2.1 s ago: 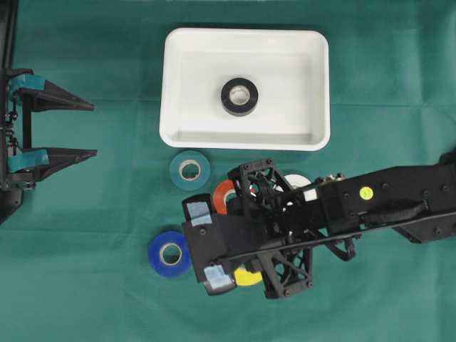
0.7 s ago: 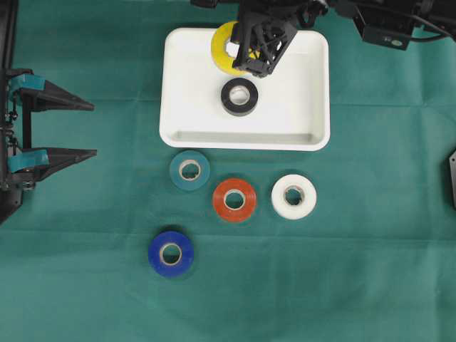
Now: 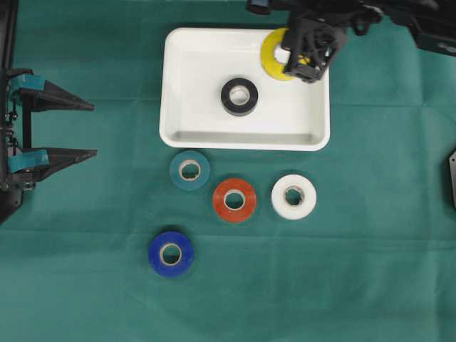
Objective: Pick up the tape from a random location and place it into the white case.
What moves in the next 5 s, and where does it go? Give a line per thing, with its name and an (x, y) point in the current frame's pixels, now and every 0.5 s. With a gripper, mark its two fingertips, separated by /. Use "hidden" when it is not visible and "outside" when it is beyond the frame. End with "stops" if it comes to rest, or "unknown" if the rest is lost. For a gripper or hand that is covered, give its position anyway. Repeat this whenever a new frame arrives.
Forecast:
yellow tape roll: (283, 54) (291, 51) (291, 54) (289, 65) (286, 81) (284, 92) (284, 93) (284, 94) (284, 94) (284, 94) hidden
robot's right gripper: (279, 44)/(286, 27) (286, 41)/(293, 24) (287, 41)/(294, 25) (280, 58)/(286, 42) (278, 78)/(284, 64) (278, 83)/(284, 69) (273, 94)/(288, 58) (275, 80)/(291, 40) (284, 42)/outside (283, 45)/outside (254, 119)/(264, 68)

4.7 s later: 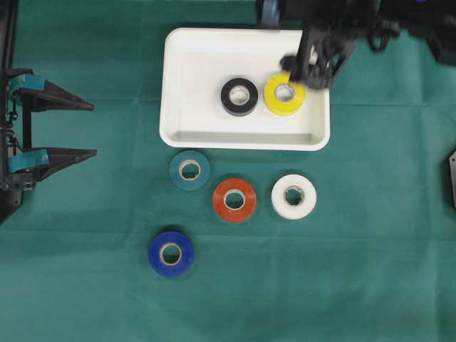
robot's left gripper: (93, 107)/(95, 157) (93, 107)/(95, 157) (92, 107)/(95, 157) (92, 108)/(95, 158) (92, 108)/(95, 158) (92, 108)/(95, 158) (94, 121)/(93, 171) (95, 151)/(85, 203) (105, 151)/(95, 204) (165, 152)/(158, 206) (262, 158)/(258, 214)
robot's right gripper: (275, 62)/(292, 14) (246, 150)/(251, 97) (262, 161)/(265, 107) (333, 160)/(335, 104) (380, 169)/(381, 118) (382, 176)/(382, 127) stops

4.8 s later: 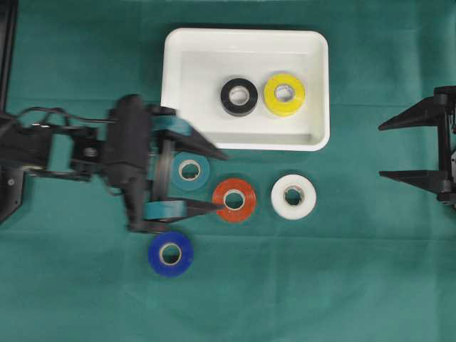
robot's left gripper: (221, 156)/(216, 210) (310, 163)/(307, 219) (331, 167)/(329, 222) (330, 166)/(330, 220) (332, 164)/(332, 218) (331, 166)/(331, 219) (316, 181)/(316, 230) (302, 194)/(303, 238) (297, 198)/(298, 240) (296, 210)/(297, 225) (296, 212)/(297, 223)

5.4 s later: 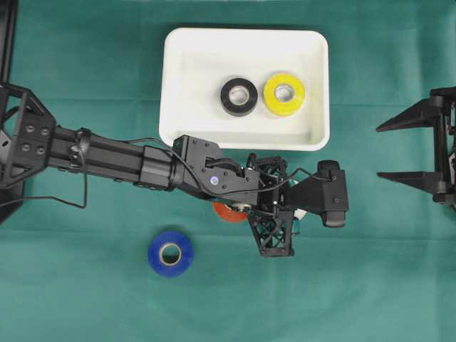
white tape roll: (292, 198) (299, 190) (305, 181) (297, 180) (288, 179) (258, 177) (197, 172) (192, 125) (187, 78) (186, 52) (186, 38)
robot's left gripper: (294, 211)/(295, 223) (304, 199)/(304, 212) (313, 188)/(312, 203) (311, 188)/(310, 204) (311, 188)/(310, 204) (272, 184)/(271, 200) (195, 183)/(194, 198) (185, 173)/(185, 188) (193, 99)/(196, 113) (194, 50)/(199, 63) (194, 50)/(199, 62)

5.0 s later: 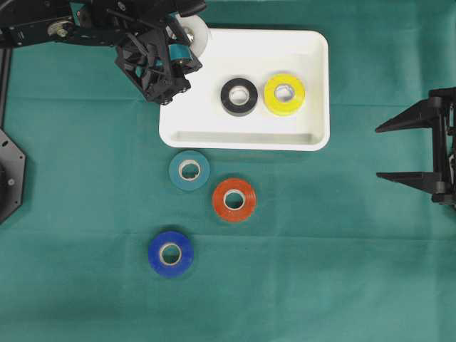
white tape roll: (186, 38) (185, 39) (187, 46) (190, 58) (193, 70) (196, 76) (197, 80) (199, 84) (199, 85) hidden (199, 85)
robot's left gripper: (194, 50)/(199, 62) (194, 50)/(199, 62) (190, 55)/(195, 67) (194, 65)/(199, 75) (198, 76)/(203, 86) (202, 85)/(207, 94) (197, 75)/(214, 112) (193, 70)/(210, 108) (190, 40)/(207, 84) (204, 64)/(217, 111) (225, 129)/(226, 181)

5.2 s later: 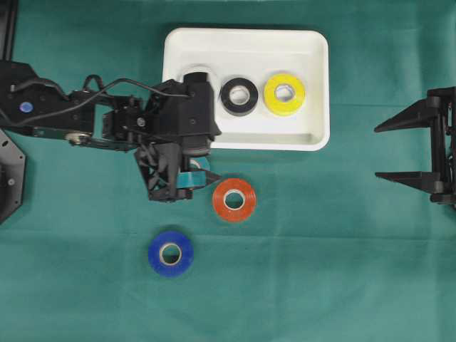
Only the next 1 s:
robot's left gripper: (219, 129)/(220, 181) (180, 121)/(180, 176) (133, 110)/(132, 168)
robot's right gripper: (377, 177)/(377, 129) (376, 175)/(376, 125) (373, 172)/(372, 120)

